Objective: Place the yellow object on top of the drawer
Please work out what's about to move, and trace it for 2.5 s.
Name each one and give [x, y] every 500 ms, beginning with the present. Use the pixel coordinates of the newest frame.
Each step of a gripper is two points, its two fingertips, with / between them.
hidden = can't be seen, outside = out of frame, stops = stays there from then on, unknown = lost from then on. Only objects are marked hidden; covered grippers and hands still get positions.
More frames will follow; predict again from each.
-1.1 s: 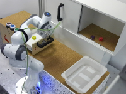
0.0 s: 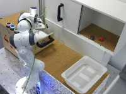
gripper: [38, 31]/[32, 32] [38, 31]/[32, 33] [38, 32]/[33, 35] [38, 33]/[33, 36] [36, 34]/[33, 36] [35, 33]/[33, 34]

